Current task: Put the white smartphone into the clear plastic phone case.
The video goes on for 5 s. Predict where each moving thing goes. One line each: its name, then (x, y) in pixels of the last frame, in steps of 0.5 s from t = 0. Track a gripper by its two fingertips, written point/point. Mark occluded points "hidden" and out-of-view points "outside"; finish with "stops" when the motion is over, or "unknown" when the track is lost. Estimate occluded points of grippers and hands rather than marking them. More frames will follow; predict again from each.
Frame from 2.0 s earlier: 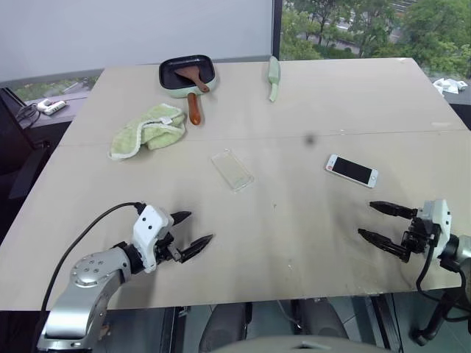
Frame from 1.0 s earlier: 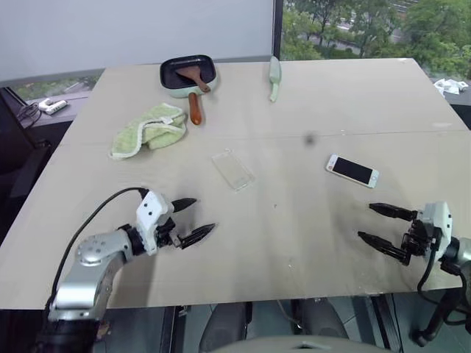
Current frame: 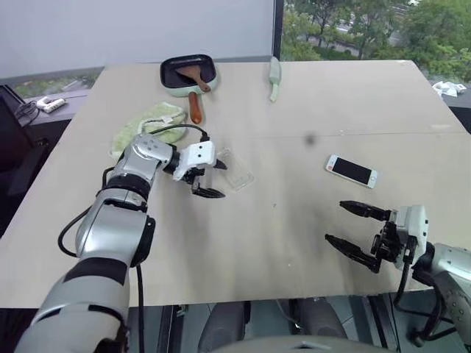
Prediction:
clear plastic phone case: (233, 170) (236, 169) (245, 180) (258, 193) (279, 218) stops
left gripper: (227, 168)/(226, 196) (231, 176)/(231, 187) (245, 191)/(245, 194) (263, 206)/(263, 209) (297, 224)/(297, 227) (300, 210)/(308, 240) (258, 182)/(269, 214) (232, 167)/(246, 200) (231, 165)/(243, 199) (230, 164)/(240, 198) (234, 162)/(241, 198)
right gripper: (339, 203)/(325, 236) (341, 199)/(325, 229) (340, 202)/(324, 234) (339, 206)/(324, 238) (341, 208)/(329, 241) (355, 196)/(340, 227) (362, 174)/(349, 197) (364, 164)/(350, 180) (349, 169)/(340, 186) (334, 174)/(330, 193) (318, 181)/(318, 201)

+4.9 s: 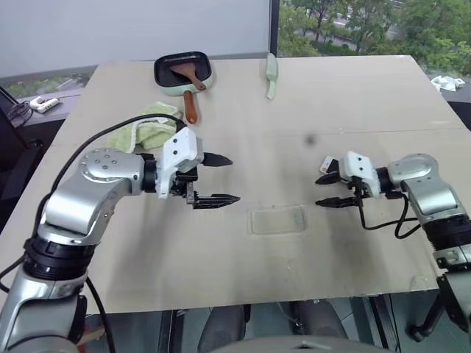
white smartphone: (346, 172) (347, 172) (349, 172) (340, 171) (328, 169) (312, 186) (299, 196) (298, 209) (296, 215) (295, 217) (294, 219)
left gripper: (233, 163)/(241, 199) (235, 162)/(242, 198) (238, 162)/(244, 197) (238, 161)/(245, 196) (238, 159)/(245, 194) (244, 157)/(253, 190) (261, 178)/(263, 187) (273, 200)/(273, 203) (277, 209)/(277, 212) (281, 215)/(280, 218) (283, 218)/(283, 221)
right gripper: (314, 182)/(315, 203) (335, 175)/(331, 193) (355, 167)/(347, 184) (345, 164)/(338, 184) (334, 161)/(327, 183) (314, 175)/(311, 200) (301, 184)/(299, 211) (299, 195)/(300, 223) (298, 201)/(300, 229) stops

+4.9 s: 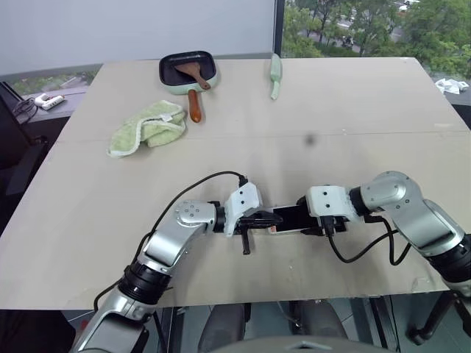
clear plastic phone case: (280, 220) (280, 221) (280, 222) (280, 222) (279, 221) (279, 220) (279, 219) (278, 218) (279, 219) (282, 219) (291, 218)
left gripper: (283, 218)/(283, 221) (283, 216)/(283, 219) (283, 213)/(283, 216) (282, 212)/(282, 215) (283, 212)/(283, 215) (286, 216)/(286, 219) (288, 219)/(288, 222) (287, 221)/(287, 224) (255, 209)/(255, 212) (247, 210)/(247, 212) (263, 214)/(263, 217)
right gripper: (297, 203)/(300, 232) (296, 205)/(298, 236) (295, 206)/(296, 241) (293, 204)/(294, 239) (292, 201)/(292, 235) (291, 199)/(291, 234) (291, 197)/(290, 232) (303, 197)/(301, 225) (327, 206)/(326, 212) (326, 212)/(326, 215) (325, 212)/(325, 214)

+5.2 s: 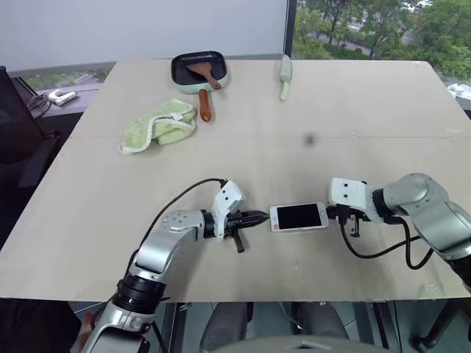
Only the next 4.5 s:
clear plastic phone case: (297, 218) (299, 219) (298, 218) (301, 219) (301, 220) (303, 220) (306, 219) (306, 219) (303, 220) (300, 221)
left gripper: (269, 215)/(269, 217) (270, 216)/(270, 218) (269, 216)/(269, 218) (272, 215)/(272, 217) (272, 214)/(272, 216) (274, 214)/(274, 217) (273, 213)/(273, 215) (265, 200)/(265, 202) (273, 208)/(273, 211) (282, 217)/(282, 220)
right gripper: (325, 210)/(325, 213) (336, 214)/(336, 217) (327, 221)/(327, 224) (329, 224)/(329, 227) (329, 226)/(329, 229) (333, 222)/(333, 225) (342, 197)/(342, 200) (322, 188)/(321, 191) (318, 200)/(318, 203) (315, 212)/(315, 215)

